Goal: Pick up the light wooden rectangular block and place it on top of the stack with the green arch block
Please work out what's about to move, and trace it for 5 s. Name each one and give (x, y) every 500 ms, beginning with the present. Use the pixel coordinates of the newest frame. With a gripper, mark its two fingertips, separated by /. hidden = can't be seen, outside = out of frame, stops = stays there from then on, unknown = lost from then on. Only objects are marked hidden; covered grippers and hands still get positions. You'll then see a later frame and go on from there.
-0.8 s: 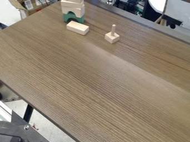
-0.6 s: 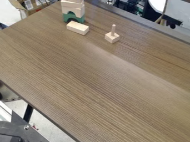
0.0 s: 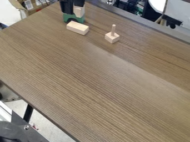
light wooden rectangular block: (78, 28) (78, 28) (78, 28) (78, 28) (78, 28) (78, 28) (78, 28) (77, 28) (74, 26) (70, 19) (73, 1)
black robot gripper: (69, 13)/(79, 6) (74, 22)/(85, 13) (78, 27)/(89, 19) (82, 32)/(92, 24) (84, 35)/(94, 27) (85, 36)/(94, 29) (85, 37)/(94, 30) (84, 36)/(91, 30) (82, 33)/(88, 28) (79, 26)/(86, 21) (83, 8)/(90, 3)

